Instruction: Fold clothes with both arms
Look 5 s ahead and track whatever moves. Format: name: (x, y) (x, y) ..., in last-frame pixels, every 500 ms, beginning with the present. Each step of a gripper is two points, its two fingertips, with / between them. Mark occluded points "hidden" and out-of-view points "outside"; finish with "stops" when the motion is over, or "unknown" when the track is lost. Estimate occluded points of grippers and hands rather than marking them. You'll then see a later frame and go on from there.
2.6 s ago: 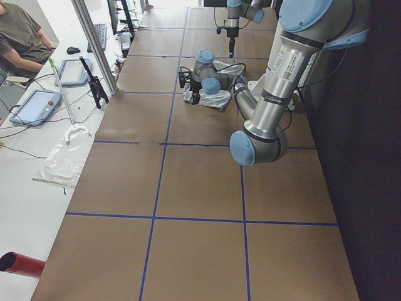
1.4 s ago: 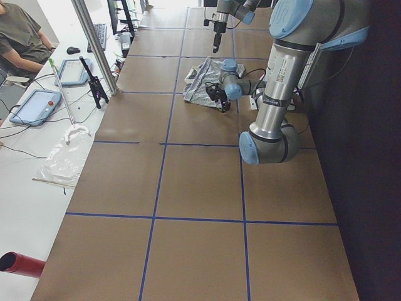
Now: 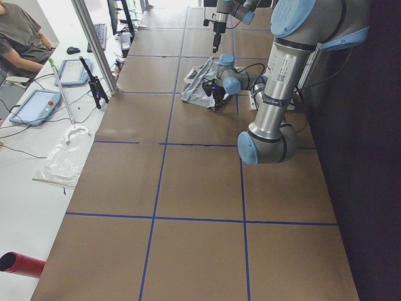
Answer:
striped shirt: (207, 85) (200, 92) (194, 100) (192, 100) stops
robot's left gripper: (216, 108)/(216, 107) (187, 114)/(187, 114) (154, 108)/(154, 108) (146, 108)/(145, 104) (149, 108)/(149, 97) (163, 103)/(163, 91) (169, 101)/(170, 89) stops
robot's right gripper: (214, 54)/(216, 53) (214, 55)/(216, 53) (214, 55)/(216, 53) (213, 56)/(215, 54) (210, 61)/(212, 58) (208, 75)/(209, 67) (214, 92)/(212, 82) (217, 92)/(215, 81) (219, 92)/(216, 81) stops

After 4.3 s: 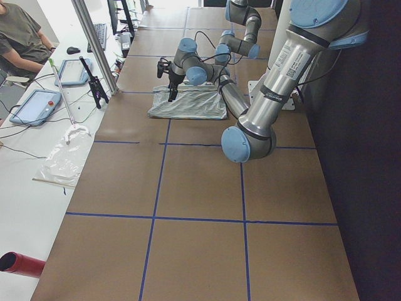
robot's right gripper: (220, 91)/(217, 80) (221, 90)/(218, 79) (219, 88)/(216, 77) (217, 79)/(215, 69) (215, 77)/(212, 67) (209, 87)/(205, 78) (207, 88)/(205, 84) (209, 90)/(207, 86) stops

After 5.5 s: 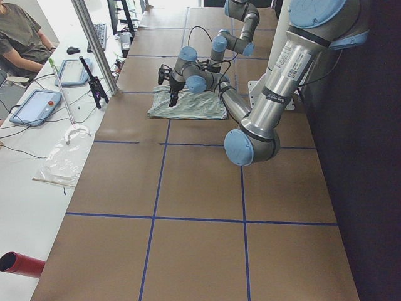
robot's right gripper: (211, 90)/(210, 87) (211, 90)/(210, 88) (211, 89)/(210, 88) (208, 85)/(208, 85) (209, 81)/(209, 81) (210, 80)/(210, 80) (208, 82)/(206, 75) (198, 84)/(195, 75) (195, 87)/(192, 77) stops

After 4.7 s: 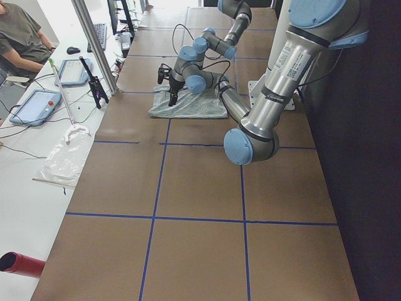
robot's right gripper: (196, 88)/(193, 77) (194, 85)/(191, 75) (193, 77)/(190, 67) (187, 71)/(183, 61) (174, 82)/(171, 73) (174, 89)/(171, 79) (176, 91)/(173, 81) (174, 89)/(172, 79) (173, 87)/(170, 77) (170, 75)/(167, 66) (168, 69)/(165, 59)

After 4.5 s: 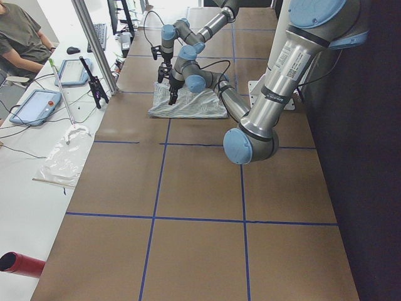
robot's left gripper: (170, 105)/(171, 92) (171, 104)/(172, 91) (192, 101)/(188, 88) (217, 108)/(209, 98) (225, 115)/(217, 106) (230, 118)/(222, 109) (230, 121)/(223, 113) (229, 120)/(224, 115) (226, 118)/(226, 117) (224, 111)/(224, 110) (223, 109)/(223, 109)
robot's right gripper: (169, 74)/(166, 64) (168, 69)/(165, 60) (181, 63)/(180, 56) (190, 64)/(191, 58) (191, 65)/(191, 59) (191, 65)/(191, 59) (191, 65)/(191, 59) (191, 65)/(191, 59) (191, 65)/(191, 59) (191, 65)/(192, 59) (200, 73)/(205, 67)

